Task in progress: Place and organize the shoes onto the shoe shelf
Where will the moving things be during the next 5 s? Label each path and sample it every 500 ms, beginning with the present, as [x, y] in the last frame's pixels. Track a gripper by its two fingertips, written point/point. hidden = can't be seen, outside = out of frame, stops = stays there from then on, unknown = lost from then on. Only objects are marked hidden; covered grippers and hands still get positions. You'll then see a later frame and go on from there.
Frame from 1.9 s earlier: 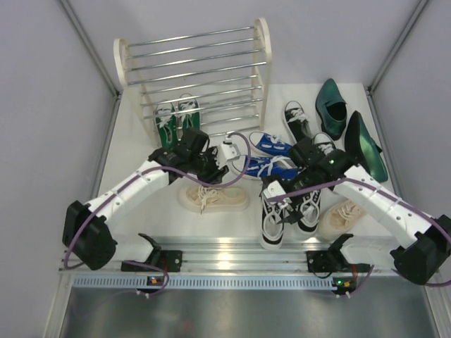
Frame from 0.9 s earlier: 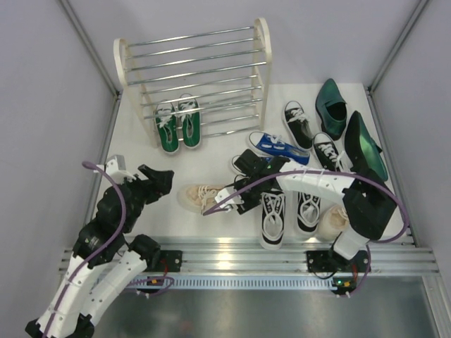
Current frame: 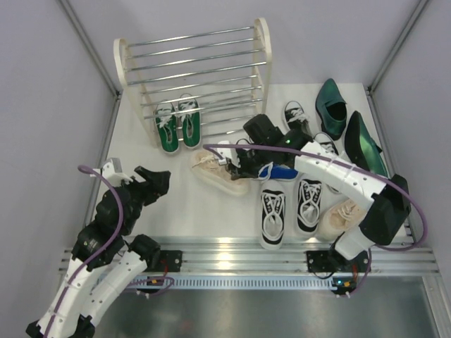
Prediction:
beige lace-up sneaker: [220, 173] [231, 147] [222, 132] [224, 110] [223, 114] [222, 117] stops
robot's left gripper: [151, 181]/[168, 172] [150, 181]/[167, 172] [149, 181]/[166, 171] [146, 180]/[164, 170] [146, 180]/[164, 170] [146, 180]/[164, 170] [157, 176]/[175, 165] [175, 153]/[178, 150] [178, 130]/[185, 128] [179, 129]/[188, 128] [181, 132]/[189, 131]
robot's right gripper: [232, 177]/[232, 177] [238, 150]/[238, 150] [226, 136]/[226, 136] [222, 119]/[222, 119] [219, 122]/[219, 122] [214, 125]/[217, 119] [214, 129]/[222, 113] [243, 171]/[243, 159] [255, 173]/[257, 161] stops

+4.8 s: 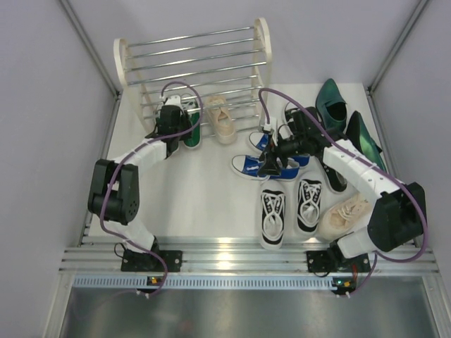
robot's left gripper: [181, 131]/[189, 130] [180, 132]/[187, 131] [185, 132]/[185, 132] [179, 130]/[179, 130] [175, 132]/[175, 132] [174, 129]/[181, 126] [173, 132]/[173, 132] [155, 161]/[155, 161] [162, 161]/[162, 161] [167, 157]/[167, 157] [171, 155]/[172, 155]
robot's right gripper: [257, 172]/[259, 160] [258, 174]/[260, 162] [258, 174]/[260, 162] [259, 173]/[261, 161] [260, 173]/[262, 160] [260, 174]/[263, 161] [261, 173]/[263, 161] [240, 166]/[242, 155] [241, 172]/[244, 160] stops

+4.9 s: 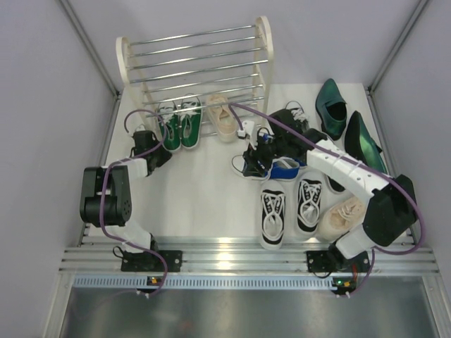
beige lace-up sneaker: [349, 213] [349, 213] [349, 213] [349, 213] [349, 213] [349, 213] [349, 213] [345, 193] [299, 175] [240, 160] [227, 165]
robot's left gripper: [171, 155]/[171, 155] [171, 156]/[172, 154] [157, 151]/[162, 147] [139, 155]/[159, 145] [145, 171]/[165, 164] [147, 171]/[167, 164] [149, 171]/[169, 165] [158, 169]/[176, 165] [176, 167]/[189, 163] [200, 171]/[215, 166] [200, 166]/[213, 155]
robot's right gripper: [244, 174]/[247, 162] [245, 174]/[248, 162] [261, 169]/[266, 155] [295, 171]/[305, 158] [325, 208]/[339, 195] [352, 210]/[359, 189] [360, 197]/[359, 194] [364, 169]/[364, 169] [292, 157]/[292, 156] [251, 157]/[251, 157] [241, 163]/[241, 163]

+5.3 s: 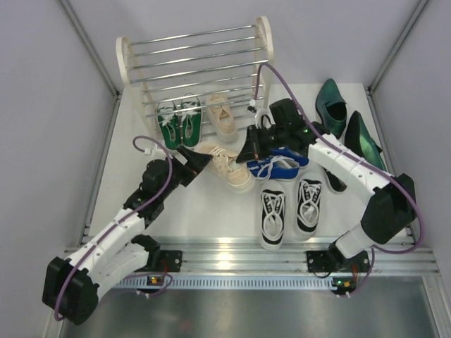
beige lace-up sneaker: [224, 166] [220, 170] [217, 169] [212, 181] [210, 185] [210, 186] [222, 178] [243, 161] [252, 145] [251, 135] [251, 128]
robot's left gripper: [200, 168]/[211, 156] [200, 166]/[206, 152] [201, 157]/[202, 152] [193, 166]/[196, 163] [194, 172]/[197, 168] [195, 171]/[198, 167] [193, 170]/[196, 166] [162, 166]/[176, 158] [159, 176]/[174, 169] [157, 179]/[172, 171] [155, 180]/[170, 172]
robot's right gripper: [237, 161]/[237, 161] [233, 166]/[233, 166] [234, 170]/[234, 170] [247, 174]/[246, 155] [250, 214]/[237, 199] [237, 213]/[228, 202] [233, 208]/[232, 208] [267, 188]/[267, 187] [270, 168]/[270, 167] [265, 156]/[264, 155] [267, 151]/[267, 151]

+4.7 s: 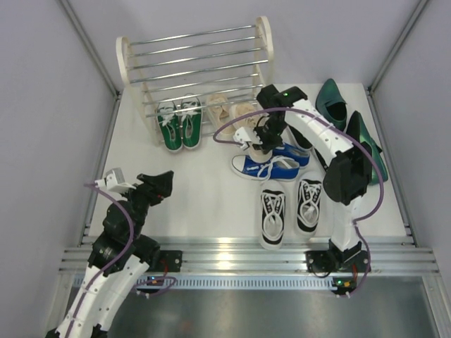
beige lace-up sneaker: [251, 132] [251, 126] [252, 121] [251, 120] [247, 113] [245, 107] [244, 106] [243, 106] [245, 109] stops
robot's right gripper: [264, 152]/[264, 152] [266, 151]/[266, 150] [262, 144]/[262, 143] [261, 148]/[261, 148] [261, 136]/[261, 136] [258, 134]/[258, 133] [253, 130]/[253, 129] [252, 128]/[252, 126] [251, 122]/[250, 119] [250, 120]/[249, 113] [252, 130]/[250, 117]

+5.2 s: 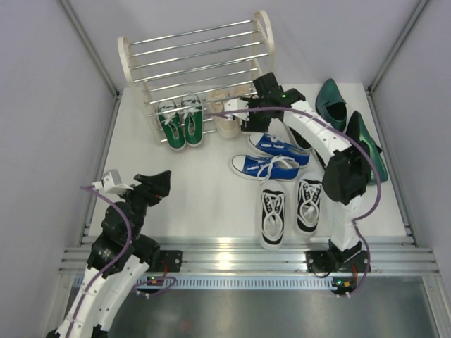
blue sneaker with white laces: [266, 168] [266, 168] [266, 168] [268, 167] [274, 167] [276, 167] stops
blue sneaker with white laces: [279, 149] [279, 149] [279, 149] [279, 149] [279, 149] [279, 149] [279, 149] [281, 149] [285, 150] [292, 153] [292, 153]
robot's left gripper: [153, 179]/[168, 171] [154, 180]/[168, 171] [155, 180]/[168, 171] [155, 180]/[168, 171] [155, 180]/[168, 172] [155, 180]/[168, 172] [155, 180]/[168, 172] [156, 181]/[169, 172] [157, 182]/[170, 173] [161, 182]/[174, 173] [166, 183]/[180, 174]
robot's right gripper: [253, 129]/[253, 114] [288, 165]/[295, 157] [284, 158]/[292, 152] [288, 160]/[288, 160] [296, 162]/[296, 162] [299, 170]/[302, 166] [291, 156]/[298, 149] [286, 150]/[286, 149] [298, 149]/[298, 149] [298, 156]/[303, 152] [294, 150]/[303, 141]

